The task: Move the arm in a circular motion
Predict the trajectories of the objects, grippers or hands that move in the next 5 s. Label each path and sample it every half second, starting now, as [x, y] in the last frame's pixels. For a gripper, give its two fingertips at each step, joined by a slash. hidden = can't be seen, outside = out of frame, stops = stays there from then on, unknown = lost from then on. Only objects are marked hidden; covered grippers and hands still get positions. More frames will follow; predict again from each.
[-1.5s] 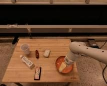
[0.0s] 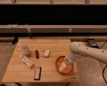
robot's right gripper: [60, 71]/[68, 66] [60, 71]/[68, 66] [61, 70]/[68, 65] [59, 61]/[66, 56] [51, 54]/[58, 48] [42, 52]/[48, 45] [35, 60]/[40, 51] [34, 76]/[37, 62] [43, 84]/[47, 69] [54, 73]/[60, 62] [58, 61]/[64, 53]

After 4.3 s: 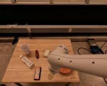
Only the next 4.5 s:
robot's right gripper: [50, 79]/[55, 66] [57, 66]/[63, 57] [56, 54]/[62, 47] [46, 50]/[52, 43] [38, 55]/[43, 46] [33, 66]/[36, 54] [39, 81]/[42, 66] [49, 79]/[52, 65] [56, 65]/[61, 56] [56, 56]/[61, 49]

